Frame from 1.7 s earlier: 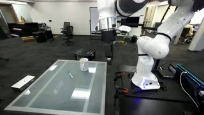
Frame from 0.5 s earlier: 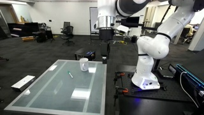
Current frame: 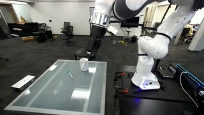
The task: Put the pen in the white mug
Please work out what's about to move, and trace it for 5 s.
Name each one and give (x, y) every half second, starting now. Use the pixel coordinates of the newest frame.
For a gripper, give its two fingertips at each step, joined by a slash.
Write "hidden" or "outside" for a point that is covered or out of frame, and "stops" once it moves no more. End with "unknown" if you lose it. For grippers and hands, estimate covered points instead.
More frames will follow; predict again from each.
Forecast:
gripper: (94, 55)/(88, 58) (83, 49)/(75, 50) (81, 47)/(71, 47) (82, 48)/(71, 49) (82, 50)/(72, 50) (82, 50)/(72, 50) (81, 52)/(71, 52) (80, 55)/(70, 56) (80, 59)/(70, 60) (78, 62)/(69, 63) (76, 65)/(67, 66)

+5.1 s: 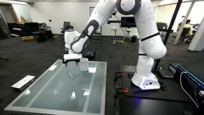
white pen with green cap: (70, 74) (70, 74) (70, 74) (70, 74) (70, 74) (69, 74) (67, 73) (65, 73) (64, 66) (66, 62) (68, 58)
gripper: (76, 65)/(67, 66) (75, 67)/(66, 69) (76, 69)/(67, 71) (76, 71)/(67, 72) (75, 72)/(66, 74) (73, 73)/(68, 74) (71, 73)/(69, 74) (67, 74)/(65, 74) (64, 67)/(62, 67) (68, 59)/(67, 59) (69, 58)/(68, 59)

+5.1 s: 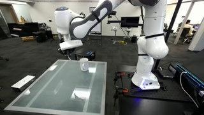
white pen with green cap: (69, 57) (68, 52) hidden hidden hidden hidden hidden hidden hidden hidden hidden
gripper: (69, 57)/(67, 57) (67, 51)/(65, 51) (69, 46)/(67, 46) (75, 44)/(73, 43) (79, 43)/(77, 43) (82, 44)/(81, 44) (84, 47)/(82, 47) (85, 49)/(84, 49) (86, 51)/(85, 51) (85, 53)/(84, 53) (85, 54)/(83, 54)

